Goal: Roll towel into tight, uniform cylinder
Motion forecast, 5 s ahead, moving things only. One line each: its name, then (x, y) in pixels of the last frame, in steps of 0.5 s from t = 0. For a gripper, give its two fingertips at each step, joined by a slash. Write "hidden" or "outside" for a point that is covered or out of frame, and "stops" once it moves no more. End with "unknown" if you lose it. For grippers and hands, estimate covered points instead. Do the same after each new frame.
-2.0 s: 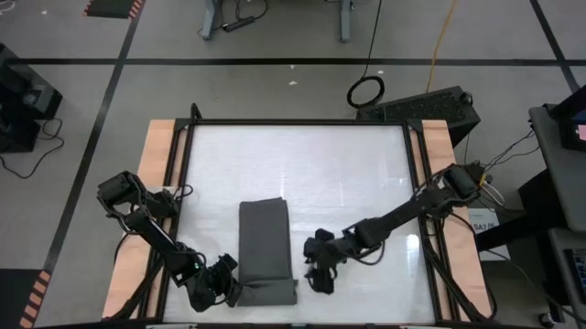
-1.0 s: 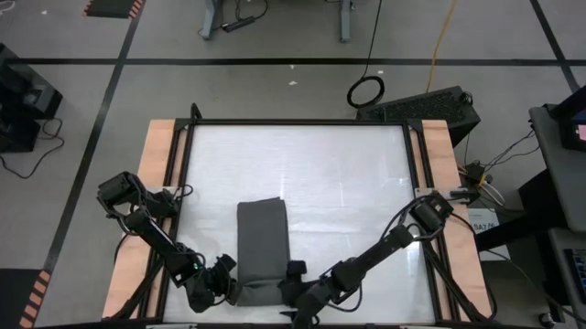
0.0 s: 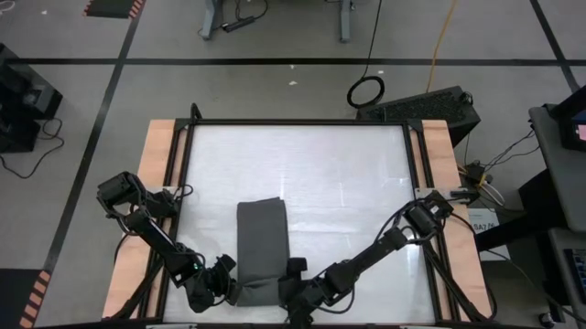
dark gray towel: (263, 253) (262, 253) (262, 253) (262, 254) (262, 255) (263, 256) (267, 256) (271, 256) (278, 250) (279, 246) (280, 244)
robot's left gripper: (243, 292)/(243, 293) (243, 293)/(243, 293) (224, 284)/(226, 292) (251, 302)/(251, 315) (251, 298)/(250, 318) (246, 292)/(248, 303) (246, 300)/(246, 302) (253, 297)/(253, 298) (261, 285)/(261, 286) (264, 280)/(265, 281) (265, 279)/(266, 279)
robot's right gripper: (280, 305)/(279, 280) (280, 300)/(279, 283) (281, 297)/(280, 284) (282, 298)/(281, 286) (282, 299)/(282, 287) (282, 296)/(282, 290) (286, 299)/(286, 298) (288, 298)/(288, 296) (298, 294)/(297, 284) (309, 269)/(306, 251) (314, 298)/(312, 276)

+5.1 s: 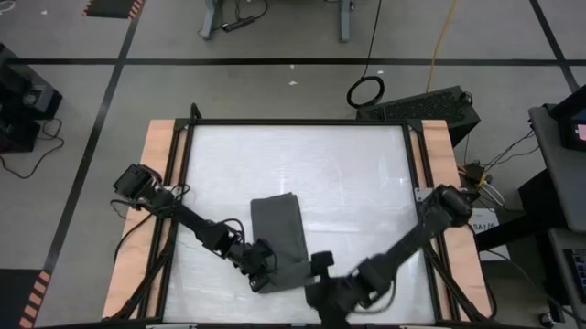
dark gray towel: (280, 244) (280, 243) (280, 243) (281, 242) (283, 243) (284, 244) (286, 244) (287, 241) (288, 238) (292, 235) (294, 231)
robot's left gripper: (265, 279)/(266, 279) (266, 278)/(267, 278) (266, 278)/(267, 278) (267, 277)/(267, 278) (269, 268)/(271, 272) (265, 272)/(265, 281) (273, 272)/(273, 281) (273, 266)/(273, 284) (270, 263)/(271, 277) (274, 264)/(274, 266) (275, 260)/(275, 261)
robot's right gripper: (308, 301)/(305, 278) (301, 287)/(299, 266) (302, 288)/(299, 268) (304, 285)/(300, 265) (304, 280)/(302, 270) (300, 279)/(300, 276) (300, 279)/(300, 277) (301, 274)/(301, 273) (301, 272)/(301, 271) (306, 274)/(305, 267) (314, 269)/(316, 250)

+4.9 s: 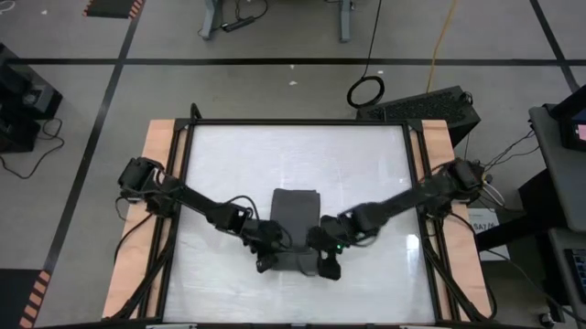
dark gray towel: (295, 231) (292, 230) (290, 228) (289, 227) (289, 224) (288, 222) (287, 220) (287, 219) (288, 221) (293, 231) (297, 240)
robot's left gripper: (275, 260)/(276, 261) (275, 256)/(275, 257) (273, 254)/(274, 255) (273, 255)/(273, 256) (275, 252)/(275, 253) (261, 250)/(263, 256) (273, 257)/(274, 266) (280, 241)/(283, 259) (278, 245)/(279, 249) (285, 265)/(285, 265) (285, 267)/(286, 268)
robot's right gripper: (317, 268)/(318, 251) (316, 282)/(318, 261) (309, 267)/(310, 246) (307, 261)/(307, 252) (306, 250)/(306, 249) (306, 246)/(306, 246) (312, 244)/(312, 244) (310, 242)/(310, 242) (310, 242)/(310, 242) (322, 261)/(322, 261) (320, 258)/(320, 255)

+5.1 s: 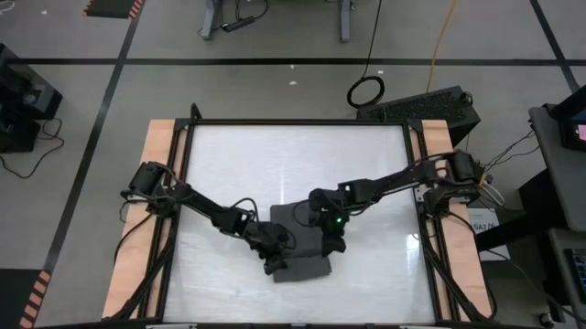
robot's left gripper: (285, 267)/(285, 268) (286, 262)/(287, 263) (284, 263)/(285, 264) (285, 261)/(285, 262) (285, 260)/(286, 260) (280, 254)/(283, 261) (277, 268)/(275, 284) (282, 260)/(282, 284) (282, 261)/(276, 288) (281, 257)/(277, 282) (282, 255)/(281, 277)
robot's right gripper: (322, 257)/(321, 252) (322, 267)/(320, 254) (322, 272)/(318, 255) (321, 270)/(317, 254) (321, 271)/(317, 255) (320, 271)/(317, 256) (319, 271)/(316, 256) (319, 272)/(316, 257) (319, 272)/(316, 257) (318, 271)/(316, 256) (329, 266)/(326, 246)

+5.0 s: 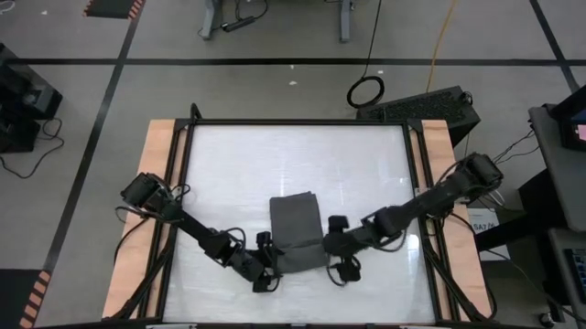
robot's right gripper: (329, 266)/(326, 246) (315, 268)/(312, 245) (322, 263)/(319, 242) (330, 269)/(324, 246) (323, 268)/(317, 246) (321, 264)/(316, 242) (322, 265)/(317, 244) (318, 266)/(315, 250) (315, 261)/(314, 256) stops

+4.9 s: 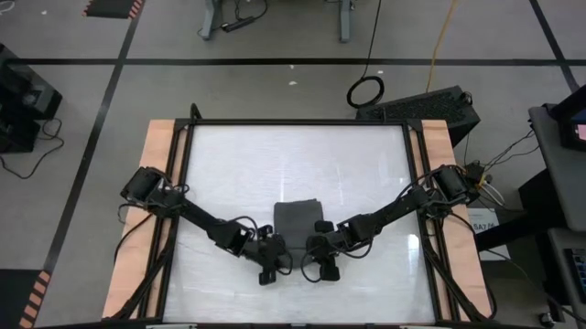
dark gray towel: (299, 235) (300, 241) (300, 248) (299, 245) (298, 238) (298, 233) stops
robot's left gripper: (282, 254)/(283, 267) (283, 272)/(283, 275) (282, 275)/(282, 278) (278, 269)/(279, 272) (281, 261)/(282, 263) (280, 258)/(280, 259) stops
robot's right gripper: (313, 260)/(313, 255) (319, 275)/(318, 271) (320, 275)/(319, 271) (325, 273)/(324, 260) (323, 278)/(321, 260) (317, 265)/(315, 244) (315, 261)/(313, 241) stops

